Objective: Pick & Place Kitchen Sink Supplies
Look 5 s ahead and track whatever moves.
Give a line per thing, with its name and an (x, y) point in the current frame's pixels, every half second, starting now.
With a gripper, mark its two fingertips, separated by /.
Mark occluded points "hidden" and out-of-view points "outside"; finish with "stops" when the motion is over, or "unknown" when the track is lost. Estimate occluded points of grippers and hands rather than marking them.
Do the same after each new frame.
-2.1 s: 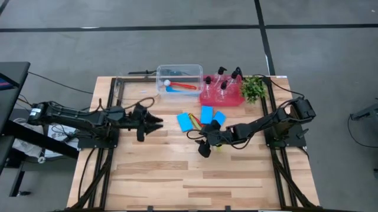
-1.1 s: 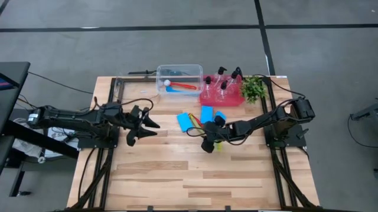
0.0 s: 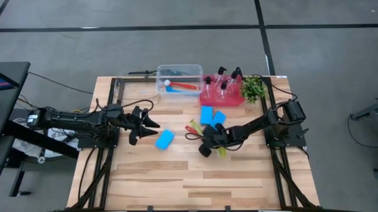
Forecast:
yellow-green dish brush: (209, 139) (209, 140) (208, 142) (206, 144) (207, 145) (204, 148) stops
red brush with white head: (201, 137) (200, 135) (198, 139) (198, 138) (198, 139) (195, 142) (194, 144) (194, 144) (194, 144) (194, 144) (197, 141)
right gripper: (202, 140)/(207, 135) (201, 141)/(207, 135) (200, 143)/(206, 137) (201, 144)/(206, 139) (201, 145)/(206, 140) (198, 148)/(202, 143) (198, 151)/(201, 144) (200, 153)/(203, 144) (204, 154)/(206, 143) (206, 154)/(208, 146) (207, 153)/(208, 148)

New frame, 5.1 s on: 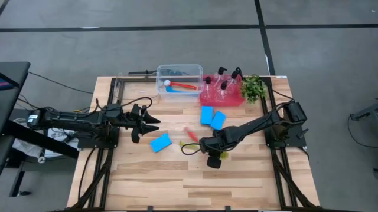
yellow-green dish brush: (204, 150) (204, 150) (194, 144) (188, 139) (183, 135) (178, 129) (173, 122) (170, 120) stops
left gripper: (160, 128)/(161, 122) (160, 128)/(161, 122) (159, 129)/(161, 122) (159, 123)/(161, 117) (159, 118)/(160, 112) (160, 115)/(159, 110) (162, 118)/(159, 113) (159, 111)/(159, 106) stops
right gripper: (207, 153)/(209, 148) (207, 153)/(208, 149) (198, 148)/(199, 144) (193, 144)/(195, 140) (188, 141)/(190, 137) (183, 136)/(186, 132) (179, 130)/(182, 127) (176, 129)/(180, 125) (175, 129)/(180, 125) stops

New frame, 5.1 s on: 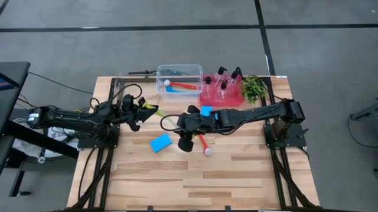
yellow-green dish brush: (169, 121) (169, 120) (169, 117) (169, 114) (168, 103) (171, 88) (176, 72) (178, 74) (176, 78) (171, 86) (167, 90)
left gripper: (158, 109)/(159, 106) (158, 108)/(158, 106) (159, 106)/(159, 103) (159, 102)/(159, 100) (158, 94)/(157, 91) (162, 80)/(160, 78) (169, 65)/(166, 62) (171, 66)/(169, 63) (172, 67)/(170, 64) (174, 69)/(171, 65) (175, 71)/(172, 67)
right gripper: (174, 132)/(182, 125) (173, 134)/(182, 123) (176, 133)/(184, 121) (180, 132)/(187, 119) (194, 121)/(202, 108) (207, 124)/(215, 112) (214, 131)/(222, 118) (210, 133)/(218, 120) (208, 134)/(216, 122) stops

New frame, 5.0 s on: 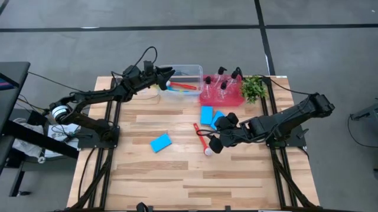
red brush with white head: (203, 140) (203, 140) (203, 140) (203, 140) (203, 140) (203, 140) (203, 140) (203, 140) (203, 141) (201, 145) (191, 139)
left gripper: (175, 71)/(172, 67) (175, 71)/(172, 67) (170, 79)/(169, 74) (169, 94)/(168, 88) (169, 103)/(169, 97) (169, 105)/(169, 98) (169, 105)/(169, 98) (169, 105)/(169, 98) (169, 105)/(169, 99) (169, 107)/(169, 101) (162, 100)/(162, 95)
right gripper: (206, 135)/(214, 124) (205, 135)/(213, 124) (203, 139)/(211, 128) (200, 145)/(209, 135) (199, 146)/(209, 139) (199, 145)/(208, 139) (200, 145)/(208, 140) (202, 144)/(206, 141) (202, 144)/(205, 141) (200, 147)/(203, 144) (193, 143)/(195, 140)

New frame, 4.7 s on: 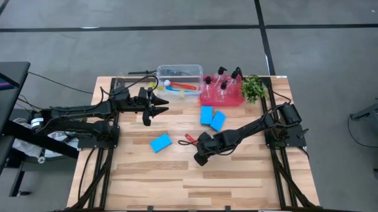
red brush with white head: (200, 146) (186, 134) (174, 122) (173, 111) (171, 103) (171, 102) (171, 102) (171, 103) stops
left gripper: (169, 108)/(169, 102) (157, 94)/(157, 90) (149, 84)/(148, 82) (153, 90)/(153, 88) (159, 95)/(158, 93) (165, 99)/(164, 96) stops
right gripper: (200, 148)/(203, 145) (188, 139)/(191, 136) (178, 129)/(181, 126) (176, 119)/(180, 116) (175, 113)/(179, 110) (175, 112)/(179, 110) (175, 112)/(179, 110) (175, 113)/(179, 110) (175, 114)/(178, 111) (173, 116)/(178, 112) (171, 118)/(179, 111)

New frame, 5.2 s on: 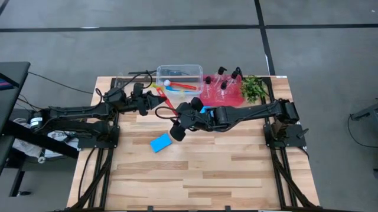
red brush with white head: (169, 105) (170, 101) (170, 83) (177, 72) (179, 85) stops
left gripper: (167, 99)/(167, 97) (166, 95)/(165, 93) (165, 79)/(164, 77) (176, 67)/(174, 64) (179, 70)/(176, 67) (176, 74)/(174, 71) (171, 83)/(170, 80) (166, 110)/(165, 106) (165, 119)/(165, 115) (164, 119)/(164, 116) (162, 126)/(162, 123)
right gripper: (170, 119)/(180, 111) (180, 116)/(188, 104) (207, 117)/(215, 105) (216, 123)/(221, 114) (214, 127)/(217, 119) (206, 135)/(210, 127) (198, 142)/(204, 133) (194, 139)/(200, 130) (192, 135)/(198, 126) (197, 133)/(203, 124) (212, 130)/(217, 120)

